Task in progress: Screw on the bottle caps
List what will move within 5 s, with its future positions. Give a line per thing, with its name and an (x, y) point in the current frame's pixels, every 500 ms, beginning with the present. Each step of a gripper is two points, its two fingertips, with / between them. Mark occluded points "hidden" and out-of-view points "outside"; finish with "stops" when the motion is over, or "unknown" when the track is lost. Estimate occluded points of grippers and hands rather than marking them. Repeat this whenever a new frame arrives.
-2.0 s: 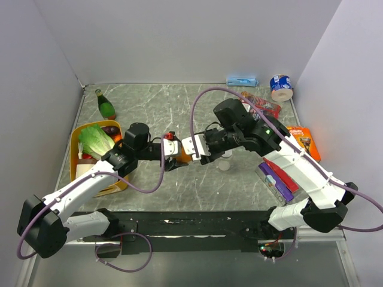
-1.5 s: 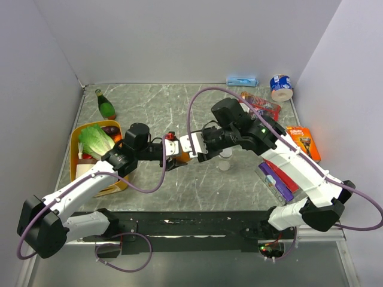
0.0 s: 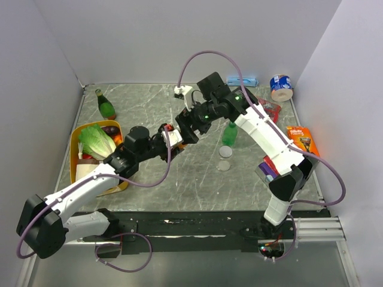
orange bottle: (180, 142) (181, 152) (178, 158) (177, 158) (177, 155) (177, 140) (179, 141) (185, 158) (185, 158) (184, 148) (184, 138)
robot's left gripper: (177, 135)/(184, 149) (177, 148)/(179, 163) (179, 151)/(178, 167) (180, 151)/(179, 167) (179, 149)/(179, 165) (168, 136)/(176, 149) (173, 141)/(178, 155) (183, 153)/(182, 168) (185, 152)/(183, 168) (182, 147)/(183, 162) (177, 137)/(186, 149)
robot's right gripper: (183, 142)/(192, 129) (207, 157)/(206, 134) (193, 163)/(185, 144) (193, 163)/(186, 148) (189, 157)/(185, 147) (180, 136)/(184, 132) (206, 122)/(212, 113) (204, 164)/(197, 144) (196, 163)/(190, 149) (189, 152)/(188, 142) (186, 132)/(191, 128)

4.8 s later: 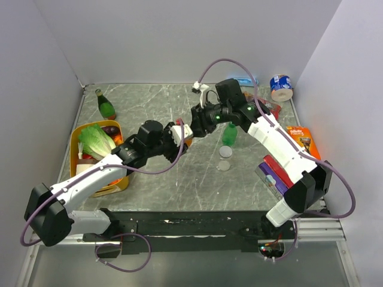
orange bottle: (185, 139) (182, 134) (185, 144) (187, 151) (186, 148) (186, 147) (195, 147) (201, 149) stops
robot's left gripper: (178, 138)/(185, 150) (176, 134)/(184, 146) (184, 150)/(186, 165) (185, 148)/(187, 164) (184, 145)/(189, 158) (173, 142)/(182, 161) (153, 149)/(164, 167) (150, 146)/(162, 162) stops
robot's right gripper: (186, 135)/(191, 131) (194, 127)/(202, 120) (194, 154)/(191, 132) (189, 151)/(188, 141) (184, 142)/(185, 133) (187, 141)/(189, 132) (193, 136)/(194, 128) (197, 144)/(199, 136) (195, 142)/(198, 135) (195, 145)/(198, 137) (193, 148)/(199, 133)

